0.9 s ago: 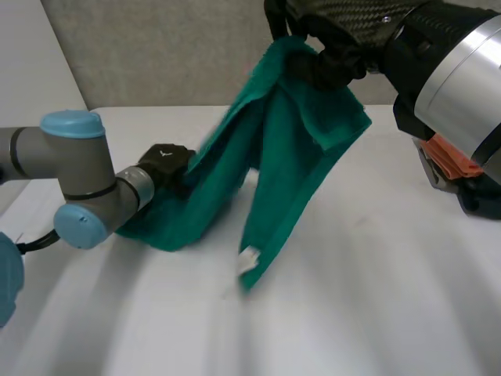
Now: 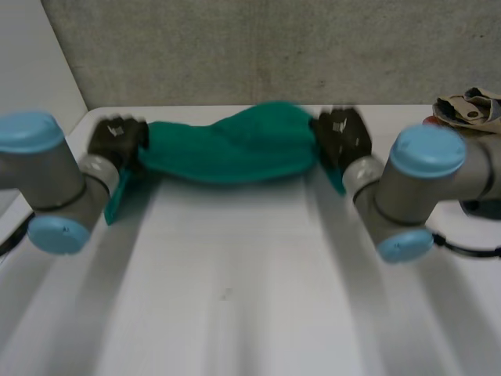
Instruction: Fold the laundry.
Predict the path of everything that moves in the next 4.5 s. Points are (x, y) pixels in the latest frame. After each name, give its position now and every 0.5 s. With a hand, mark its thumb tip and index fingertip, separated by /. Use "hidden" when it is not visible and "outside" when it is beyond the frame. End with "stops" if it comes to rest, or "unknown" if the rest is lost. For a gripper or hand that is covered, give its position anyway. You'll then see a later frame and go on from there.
green towel: (228, 148) (230, 168) (231, 176) (229, 174) (231, 168) (245, 203) (251, 206) (248, 170) (248, 171) (252, 226)
left black-gloved robot hand: (139, 168)/(146, 139) (117, 206)/(132, 160) (106, 221)/(122, 172) (103, 220)/(119, 176) (101, 212)/(112, 184) (91, 244)/(112, 224) (93, 240)/(117, 218) (106, 192)/(122, 170) (111, 176)/(123, 156) (102, 208)/(119, 192)
right black-gloved robot hand: (327, 161)/(313, 129) (351, 204)/(337, 158) (358, 223)/(345, 183) (356, 206)/(344, 179) (363, 190)/(352, 166) (394, 235)/(373, 215) (400, 237)/(377, 217) (383, 186)/(367, 164) (385, 173)/(372, 150) (419, 218)/(397, 195)

